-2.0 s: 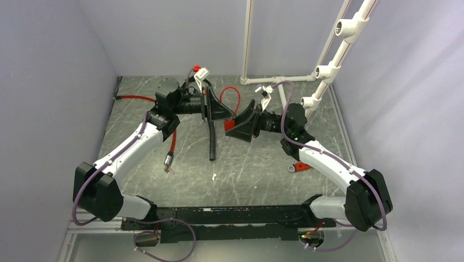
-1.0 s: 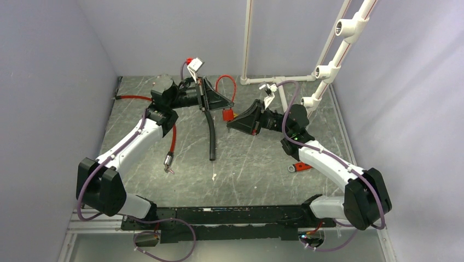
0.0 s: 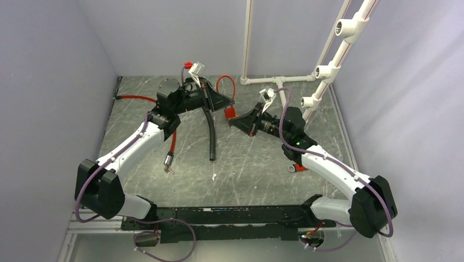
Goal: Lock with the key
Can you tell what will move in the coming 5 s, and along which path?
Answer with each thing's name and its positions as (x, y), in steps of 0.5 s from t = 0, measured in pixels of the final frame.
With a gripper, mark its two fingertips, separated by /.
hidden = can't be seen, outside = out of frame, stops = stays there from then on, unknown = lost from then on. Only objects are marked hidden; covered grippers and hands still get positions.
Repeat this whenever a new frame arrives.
red cable padlock: (227, 98) (224, 91) (230, 100) (235, 108) (244, 100) (246, 98) (246, 98) (246, 99) (246, 98) stops
small silver keys: (231, 124) (228, 116) (230, 126) (232, 133) (235, 126) (234, 126) (235, 125) (235, 126) (236, 125) stops
robot's left gripper: (233, 100)/(233, 100) (232, 96)/(232, 96) (239, 113)/(239, 113) (241, 113)/(241, 113) (221, 102)/(222, 105) (235, 121)/(235, 127) (239, 125)/(240, 132) (240, 131)/(240, 131) (242, 129)/(242, 129) (237, 140)/(237, 143) (235, 127)/(235, 131)
robot's right gripper: (229, 121)/(230, 121) (232, 141)/(235, 131) (231, 131)/(232, 120) (229, 123)/(229, 121) (235, 114)/(236, 113) (236, 110)/(237, 109) (236, 110)/(236, 110) (236, 111)/(236, 110) (237, 111)/(237, 110) (236, 117)/(237, 116) (239, 109)/(240, 108)

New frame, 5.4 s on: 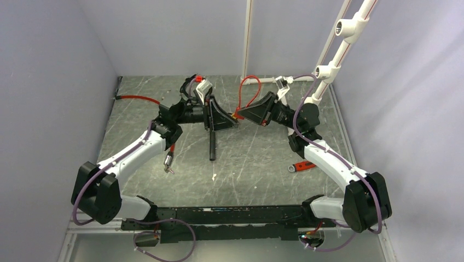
red cable padlock: (248, 97) (248, 98) (249, 100) (248, 103) (248, 105) (244, 109) (236, 117) (234, 111) (231, 99) (230, 102) (229, 105)
small silver keys: (236, 124) (237, 125) (238, 125) (237, 128) (237, 130) (235, 133) (231, 138) (231, 134) (231, 126) stops
robot's left gripper: (237, 122)/(238, 125) (239, 122)/(239, 122) (240, 122)/(240, 122) (238, 126)/(238, 126) (236, 131)/(236, 131) (225, 119)/(225, 125) (237, 111)/(237, 114) (235, 102)/(235, 102) (235, 94)/(235, 94) (234, 97)/(235, 99) (235, 109)/(236, 111)
robot's right gripper: (238, 111)/(238, 110) (237, 111)/(238, 110) (238, 113)/(238, 111) (238, 117)/(238, 115) (237, 121)/(237, 119) (236, 123)/(236, 121) (230, 131)/(230, 129) (231, 132)/(231, 122) (228, 122)/(228, 114) (227, 119)/(227, 118) (227, 126)/(227, 124)

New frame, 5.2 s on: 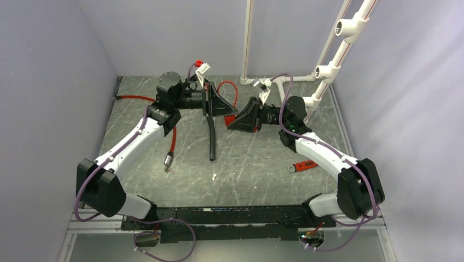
red cable padlock: (228, 106) (221, 95) (220, 93) (219, 93) (218, 93) (216, 95) (215, 97) (216, 99) (216, 100) stops
small silver keys: (230, 130) (229, 121) (229, 117) (228, 118) (228, 118) (226, 119) (227, 122) (227, 125) stops
robot's left gripper: (237, 111)/(237, 111) (231, 97)/(231, 97) (229, 95)/(229, 95) (229, 96)/(229, 96) (227, 95)/(227, 95) (224, 98)/(224, 98) (224, 98)/(224, 98) (226, 103)/(226, 103) (226, 104)/(226, 104) (226, 105)/(226, 105) (223, 105)/(223, 106)
robot's right gripper: (227, 126)/(227, 124) (230, 120)/(231, 112) (231, 116)/(231, 110) (228, 119)/(228, 115) (225, 117)/(225, 116) (223, 117)/(223, 117) (227, 123)/(229, 114) (229, 120)/(230, 116) (227, 122)/(227, 120) (226, 123)/(226, 123) (227, 125)/(227, 125)

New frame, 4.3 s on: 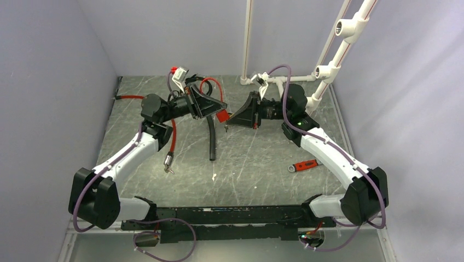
red cable padlock: (216, 101) (215, 103) (206, 95) (211, 97) (212, 96) (213, 99) (213, 99) (216, 102) (221, 105) (216, 100) (228, 122)
small silver keys: (226, 127) (225, 127) (218, 116) (223, 120) (223, 119) (224, 122) (225, 123) (226, 125) (228, 128) (230, 131) (245, 138)
robot's left gripper: (226, 105)/(226, 105) (224, 105)/(225, 105) (216, 96)/(216, 96) (220, 99)/(220, 99) (222, 97)/(222, 97) (222, 98)/(222, 98) (224, 103)/(224, 103) (227, 103)/(227, 103) (217, 95)/(217, 95) (215, 90)/(215, 90) (237, 134)/(237, 134)
robot's right gripper: (226, 122)/(226, 122) (226, 123)/(226, 123) (228, 134)/(228, 133) (220, 126)/(224, 111) (218, 125)/(220, 118) (220, 125)/(220, 125) (222, 127)/(222, 127) (223, 129)/(223, 129) (223, 131)/(223, 131) (225, 131)/(225, 131) (246, 140)/(246, 140)

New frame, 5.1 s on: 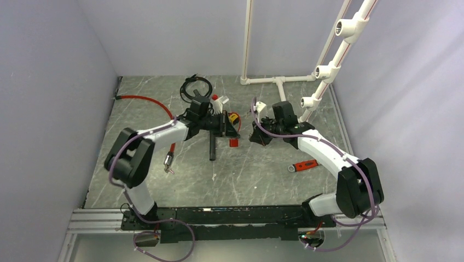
red cable padlock: (233, 132) (240, 142) (236, 143) stops
robot's left gripper: (240, 137)/(240, 137) (246, 147)/(246, 147) (240, 146)/(244, 144) (233, 138)/(247, 132) (194, 117)/(210, 112) (153, 128)/(170, 120) (151, 136)/(167, 134) (159, 117)/(172, 115) (166, 116)/(172, 115) (167, 118)/(167, 118) (163, 103)/(163, 103)
robot's right gripper: (251, 139)/(251, 139) (257, 141)/(257, 141) (257, 141)/(257, 141) (256, 142)/(256, 142) (249, 143)/(250, 143) (246, 145)/(253, 138) (244, 133)/(256, 119) (239, 124)/(253, 113) (236, 125)/(250, 116) (215, 123)/(229, 116) (185, 124)/(197, 119)

